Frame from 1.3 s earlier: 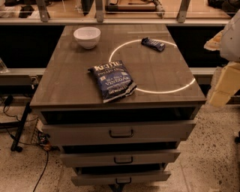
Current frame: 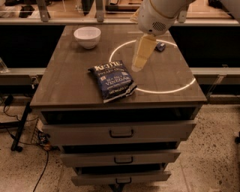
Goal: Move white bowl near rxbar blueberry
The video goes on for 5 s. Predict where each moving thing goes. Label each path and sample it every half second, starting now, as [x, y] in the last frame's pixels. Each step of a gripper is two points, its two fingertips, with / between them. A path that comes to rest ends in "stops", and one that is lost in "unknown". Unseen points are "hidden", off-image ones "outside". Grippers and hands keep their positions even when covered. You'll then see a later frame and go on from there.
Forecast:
white bowl: [87, 37] [87, 37] [87, 37] [87, 37] [87, 37] [87, 37] [89, 37] [92, 38] [102, 34] [113, 27] [116, 26]
robot gripper: [135, 70]/[131, 20] [125, 66]/[123, 18] [100, 59]/[102, 16] [86, 54]/[92, 17] [81, 54]/[90, 21] [82, 56]/[91, 26] [85, 49]/[91, 33] [87, 45]/[90, 39] [97, 41]/[100, 35] [109, 36]/[110, 30] [113, 35]/[114, 29]

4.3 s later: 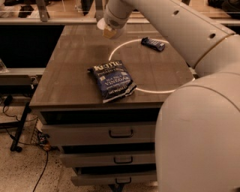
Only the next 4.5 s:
white bowl: [111, 28] [115, 27] [133, 26] [158, 25] [167, 27] [169, 32] [171, 36] stops
robot gripper: [107, 37]/[109, 31] [111, 36]/[113, 30] [128, 35]/[130, 29] [151, 34]/[153, 28] [160, 36]/[161, 30] [161, 39]/[163, 34] [163, 43]/[165, 37] [160, 42]/[164, 34] [158, 46]/[167, 27] [161, 47]/[175, 19]

